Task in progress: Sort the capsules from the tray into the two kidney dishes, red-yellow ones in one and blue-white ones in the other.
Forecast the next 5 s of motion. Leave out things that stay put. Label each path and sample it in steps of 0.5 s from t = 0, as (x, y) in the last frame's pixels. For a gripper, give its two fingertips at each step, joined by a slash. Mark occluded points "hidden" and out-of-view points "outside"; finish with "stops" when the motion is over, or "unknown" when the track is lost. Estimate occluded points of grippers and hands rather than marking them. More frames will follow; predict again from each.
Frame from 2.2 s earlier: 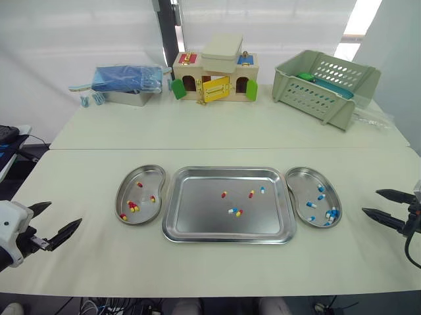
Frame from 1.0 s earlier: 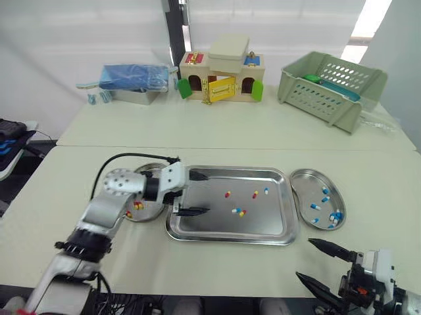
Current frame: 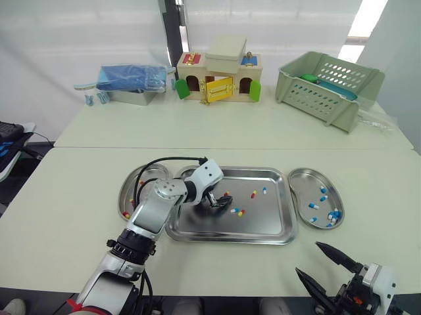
red-yellow capsule: (226, 194) (227, 194) (224, 193) (191, 188) (137, 182) (136, 189) (135, 197) stops
left gripper: (223, 182)/(232, 197) (226, 190)/(230, 196) (223, 191)/(226, 194) (190, 187)/(192, 189) (137, 180)/(140, 182) (130, 176)/(143, 183) (123, 172)/(145, 183) (80, 170)/(110, 184) (54, 181)/(85, 196) (80, 199)/(110, 220) (131, 222)/(159, 250)
right gripper: (315, 242)/(295, 267) (315, 239)/(294, 263) (313, 240)/(293, 265) (307, 237)/(293, 267) (299, 232)/(293, 268) (308, 226)/(301, 260) (316, 219)/(308, 253) (353, 202)/(341, 228) (375, 198)/(360, 217) (343, 190)/(331, 211) (279, 180)/(274, 207)

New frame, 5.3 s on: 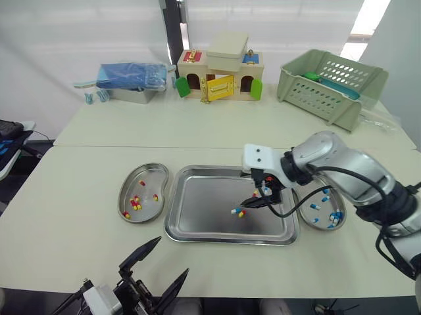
blue-white capsule: (236, 211) (234, 211) (234, 211) hidden (227, 208) (299, 196) (305, 205) (310, 214) (309, 213) (308, 213) (311, 215)
left gripper: (162, 236)/(189, 268) (162, 237)/(190, 268) (162, 237)/(190, 268) (162, 237)/(191, 268) (162, 236)/(189, 267) (190, 243)/(208, 289) (191, 240)/(207, 285) (191, 238)/(207, 281) (109, 204)/(131, 227) (54, 199)/(82, 213) (103, 186)/(122, 209)
right gripper: (241, 175)/(239, 205) (236, 189)/(235, 210) (231, 201)/(232, 214) (231, 207)/(232, 212) (226, 205)/(226, 209) (299, 194)/(298, 198) (311, 191)/(306, 204) (324, 189)/(313, 211) (366, 195)/(355, 214) (372, 194)/(360, 212) (352, 220)/(349, 250)

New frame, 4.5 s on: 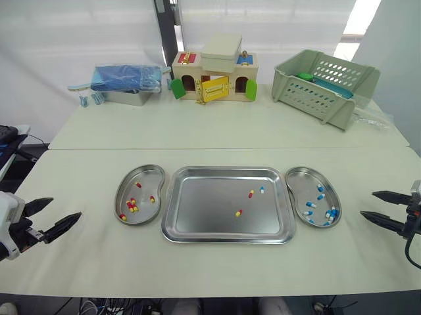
red-yellow capsule: (239, 213) (241, 213) (241, 213) (241, 213) (242, 213) (242, 213) (215, 200) (188, 188) (159, 182) (148, 189) (158, 197)
left gripper: (54, 199)/(82, 213) (103, 186)/(122, 209) (179, 191)/(183, 218) (242, 195)/(236, 225) (245, 199)/(245, 228) (244, 205)/(245, 220) (216, 196)/(218, 205) (188, 186)/(190, 191) (159, 181)/(160, 184) (136, 182)/(146, 189) (112, 177)/(137, 191)
right gripper: (372, 194)/(360, 212) (352, 220)/(349, 250) (323, 228)/(314, 260) (299, 234)/(284, 266) (298, 234)/(282, 264) (299, 236)/(283, 266) (296, 236)/(284, 269) (294, 236)/(286, 272) (292, 236)/(287, 274) (291, 236)/(287, 273) (307, 233)/(301, 267)

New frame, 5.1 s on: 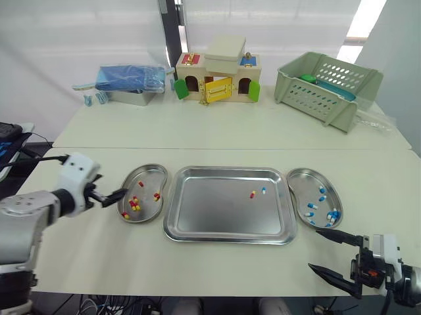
red-yellow capsule: (253, 194) (253, 194) (256, 195) (253, 194) (254, 194) (255, 194) (254, 194) (251, 191) (247, 188) (242, 185) (243, 185)
left gripper: (103, 175)/(128, 189) (30, 171)/(62, 183) (94, 165)/(118, 181) (200, 169)/(215, 189) (232, 179)/(245, 196) (247, 185)/(260, 198) (251, 190)/(258, 195) (241, 184)/(245, 185) (223, 170)/(226, 172) (191, 164)/(196, 167) (218, 171)/(231, 178)
right gripper: (315, 230)/(308, 264) (327, 235)/(320, 266) (322, 229)/(313, 260) (313, 228)/(298, 256) (311, 231)/(293, 257) (309, 232)/(290, 257) (307, 231)/(288, 257) (306, 231)/(287, 257) (305, 231)/(286, 259) (298, 228)/(283, 259) (297, 228)/(282, 258)

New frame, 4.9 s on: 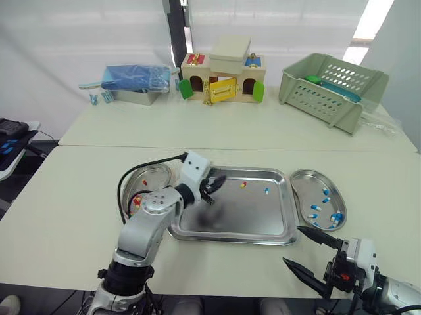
red-yellow capsule: (243, 185) (241, 184) (242, 184) (243, 184) (243, 184) (222, 175) hidden hidden (139, 187) stops
left gripper: (214, 169)/(226, 175) (234, 179)/(251, 190) (236, 180)/(251, 188) (238, 181)/(250, 187) (241, 182)/(246, 184) (220, 173)/(224, 176) (172, 170)/(175, 171) (144, 174)/(148, 175) (127, 178)/(152, 177) (108, 183)/(144, 185) (89, 190)/(122, 199)
right gripper: (297, 227)/(282, 257) (298, 232)/(280, 259) (298, 231)/(280, 259) (297, 230)/(279, 258) (298, 230)/(279, 257) (297, 230)/(278, 257) (294, 227)/(278, 255) (292, 224)/(277, 253) (291, 225)/(278, 254) (310, 217)/(296, 243) (340, 201)/(325, 223)

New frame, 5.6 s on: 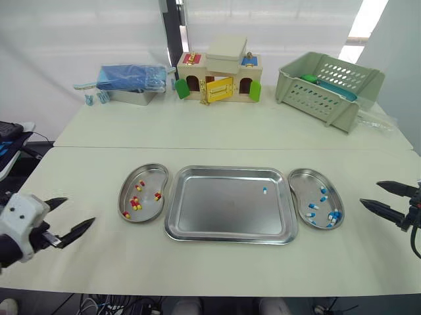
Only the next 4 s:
blue-white capsule: (264, 191) (267, 191) (266, 191) (266, 190) (265, 190) (262, 188) (261, 188) (261, 190) (292, 187)
left gripper: (68, 198)/(95, 217) (154, 230)/(174, 263) (172, 239)/(193, 278) (174, 246)/(196, 285) (172, 245)/(193, 284) (172, 247)/(192, 285) (171, 246)/(193, 284) (171, 245)/(193, 282) (183, 245)/(200, 288)
right gripper: (376, 183)/(360, 199) (326, 182)/(316, 205) (272, 171)/(268, 195) (264, 182)/(263, 199) (266, 186)/(265, 194) (265, 188)/(264, 193) (260, 183)/(257, 196) (260, 186)/(259, 193) (293, 185)/(291, 189)

